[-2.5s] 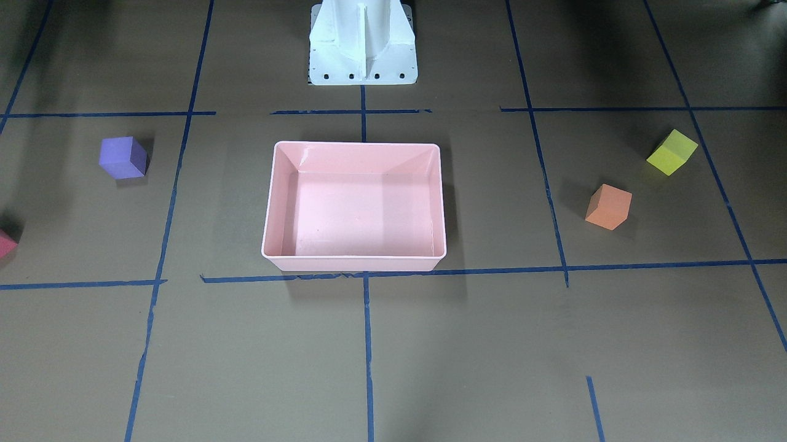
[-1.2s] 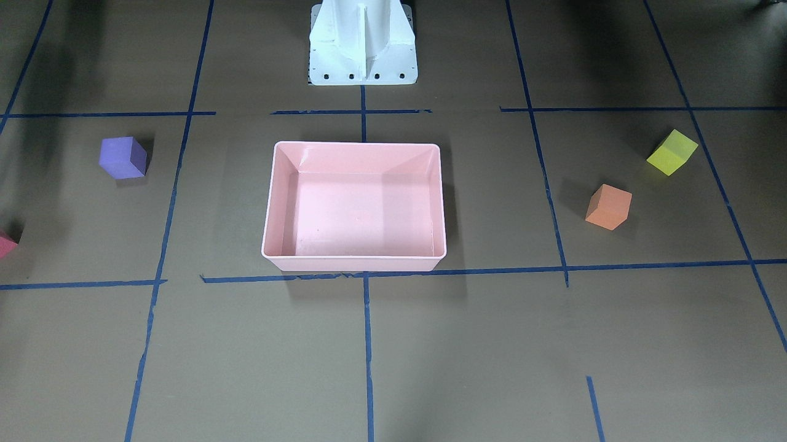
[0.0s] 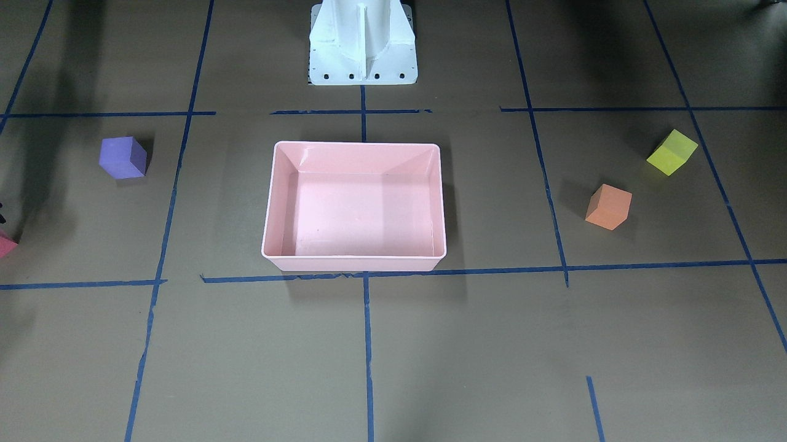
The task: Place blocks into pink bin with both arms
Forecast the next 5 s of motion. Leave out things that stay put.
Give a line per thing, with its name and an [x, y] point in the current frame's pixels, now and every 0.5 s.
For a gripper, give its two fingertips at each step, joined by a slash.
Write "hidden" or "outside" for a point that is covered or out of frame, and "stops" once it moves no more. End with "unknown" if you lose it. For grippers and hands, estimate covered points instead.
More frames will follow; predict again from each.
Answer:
red block: [2, 244] [19, 236] [36, 228] [93, 213] [232, 185] [315, 174] [322, 182] [342, 204] [348, 211] stops
robot's left gripper: outside outside outside outside outside outside [771, 179]/[721, 159] [680, 191]/[638, 170] [653, 199]/[611, 184] [632, 211]/[592, 196] [622, 212]/[588, 200]
robot's right gripper: outside [3, 229]/outside [23, 230]/outside [109, 203]/[74, 209] [248, 186]/[217, 183] [330, 177]/[299, 171] [336, 170]/[289, 161] [280, 171]/[228, 169] [245, 173]/[192, 174] [242, 174]/[189, 175] [238, 176]/[185, 176]

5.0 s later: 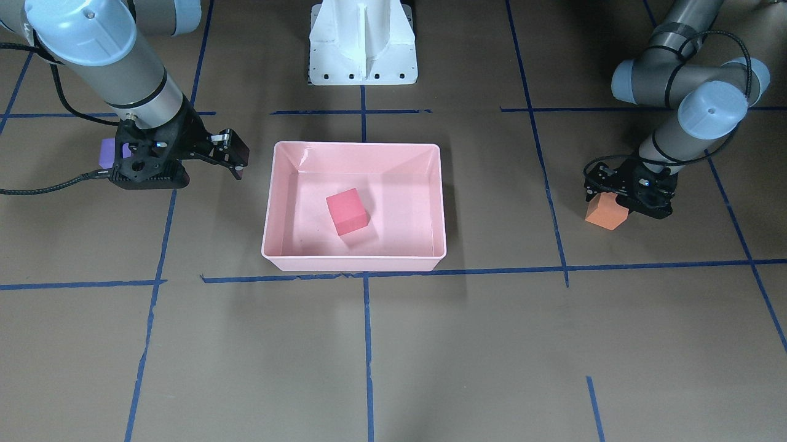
purple block: [123, 157] [123, 157] [123, 157] [123, 157] [123, 157] [123, 157] [123, 157] [123, 157] [133, 155] [162, 150] [191, 145]
orange block: [609, 206] [577, 205] [544, 203] [467, 197] [403, 189] [408, 183] stops
robot's left gripper: [622, 212]/[588, 200] [612, 214]/[588, 205] [574, 210]/[546, 203] [469, 179]/[440, 178] [432, 156]/[387, 160] [454, 151]/[408, 153] [461, 152]/[415, 153] [462, 152]/[416, 153] [475, 158]/[428, 157] [560, 179]/[510, 169] [658, 163]/[608, 148]
robot's right gripper: [238, 176]/[185, 176] [211, 183]/[156, 186] [144, 180]/[87, 192] [99, 167]/[43, 184] [77, 156]/[24, 170] [108, 155]/[60, 161] [134, 155]/[89, 159] [139, 156]/[95, 160] [142, 157]/[105, 161] [154, 150]/[125, 154] [207, 145]/[176, 145]

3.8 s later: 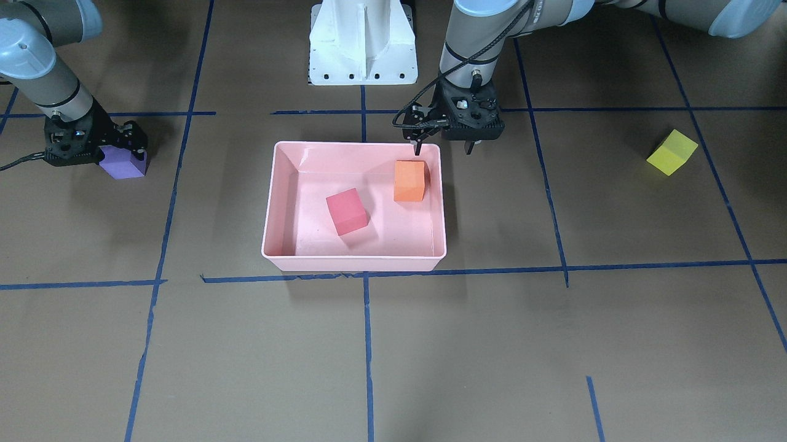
purple block: [123, 157] [152, 152] [181, 147] [215, 149] [257, 167] [299, 184] [314, 190] stops
robot's left gripper: [465, 154]/[418, 154] [525, 173]/[475, 166] [632, 174]/[581, 159] [688, 149]/[641, 134] [700, 147]/[658, 131] [707, 145]/[667, 128] [717, 151]/[677, 135] [716, 152]/[676, 137] [707, 152]/[668, 136] [696, 152]/[659, 136] [683, 164]/[649, 148]
robot's right gripper: [142, 157]/[101, 161] [147, 154]/[118, 157] [183, 146]/[153, 149] [256, 137]/[223, 133] [329, 140]/[295, 133] [348, 136]/[300, 127] [333, 132]/[284, 124] [327, 134]/[279, 126] [323, 136]/[275, 128] [316, 138]/[269, 129] [313, 138]/[266, 130]

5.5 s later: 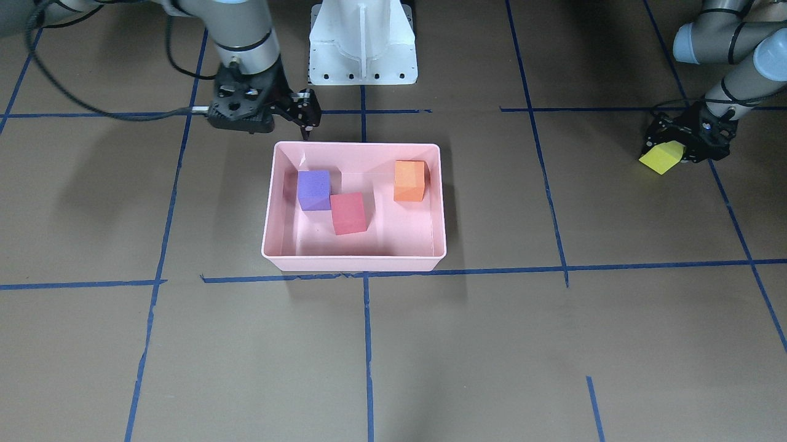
yellow block: [664, 152] [624, 161] [584, 171] [441, 171] [389, 203] [384, 236] stops
robot's left gripper: [667, 164]/[644, 153] [647, 176]/[624, 165] [583, 178]/[554, 171] [439, 172]/[407, 172] [405, 169]/[354, 171] [445, 162]/[395, 160] [551, 182]/[499, 170] [724, 197]/[668, 178] outside/[784, 130] outside outside
robot's right gripper: [303, 138]/[253, 133] [242, 152]/[188, 154] [140, 161]/[81, 173] [30, 139]/outside [4, 126]/outside outside outside outside outside stops

